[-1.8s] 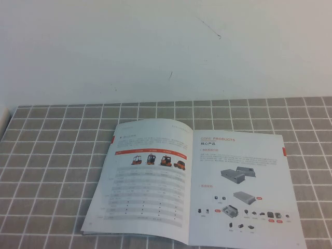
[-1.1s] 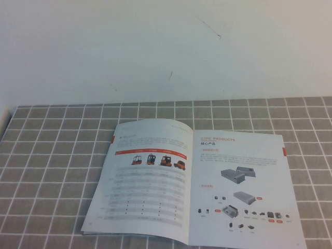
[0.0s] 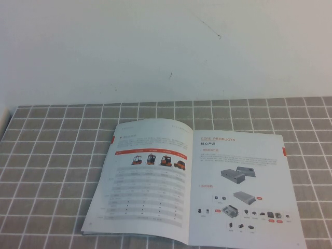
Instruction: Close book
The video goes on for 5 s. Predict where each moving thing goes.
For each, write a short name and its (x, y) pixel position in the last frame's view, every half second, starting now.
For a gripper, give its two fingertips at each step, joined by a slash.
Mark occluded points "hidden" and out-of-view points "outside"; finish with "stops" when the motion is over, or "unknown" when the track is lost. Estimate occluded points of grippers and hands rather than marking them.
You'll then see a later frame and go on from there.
white product brochure: (195, 184) (195, 184) (195, 184) (195, 184) (195, 184) (195, 184) (195, 184) (195, 184) (194, 184) (207, 182) (228, 183)
left gripper: outside outside outside outside outside (31, 147)/(32, 157) (64, 147)/(64, 156) (91, 152)/(91, 159) (108, 157)/(108, 163) (137, 159)/(136, 166) (174, 143)/(173, 150)
right gripper: outside outside outside outside outside outside (288, 164)/(292, 172) (276, 176)/(280, 183) (269, 183)/(273, 191) (269, 185)/(272, 192) (282, 167)/(286, 174)

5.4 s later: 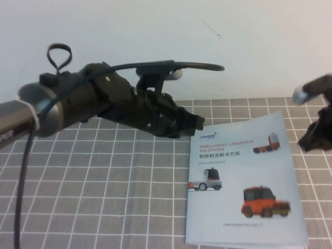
left gripper: (204, 120)/(202, 128) (141, 106)/(139, 113) (87, 102)/(86, 109) (68, 143)/(70, 148) (50, 183)/(55, 188) (39, 208)/(45, 212) (35, 208)/(42, 213) (29, 207)/(36, 212) outside outside outside
right gripper: (299, 143)/(303, 150) (280, 150)/(286, 158) (265, 155)/(272, 163) outside outside outside outside outside outside outside outside

